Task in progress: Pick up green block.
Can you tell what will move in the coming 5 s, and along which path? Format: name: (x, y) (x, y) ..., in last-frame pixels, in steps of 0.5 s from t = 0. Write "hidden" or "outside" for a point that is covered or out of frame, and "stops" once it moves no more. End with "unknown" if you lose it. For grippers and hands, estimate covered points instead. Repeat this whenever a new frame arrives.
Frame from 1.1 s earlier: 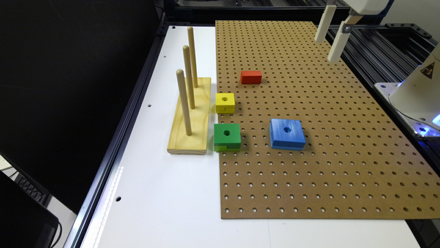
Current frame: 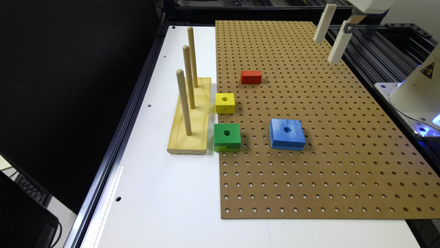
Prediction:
gripper: (324, 44) (320, 44) (302, 52) (300, 57) (296, 57) (273, 63) (263, 69) (260, 71) (250, 88) (248, 97) (244, 104)

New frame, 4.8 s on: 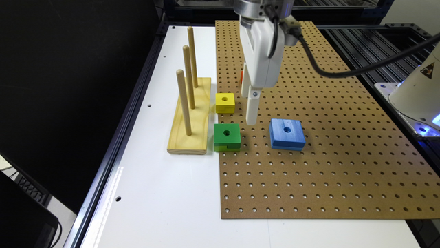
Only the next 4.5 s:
green block: (227, 137) (227, 137) (227, 137) (227, 137) (227, 137) (227, 137) (227, 135) (226, 133) (226, 124) (229, 104)
gripper: (247, 102) (237, 106) (236, 116) (234, 121) (230, 126) (225, 128) (225, 133) (225, 131) (226, 125) (226, 108)

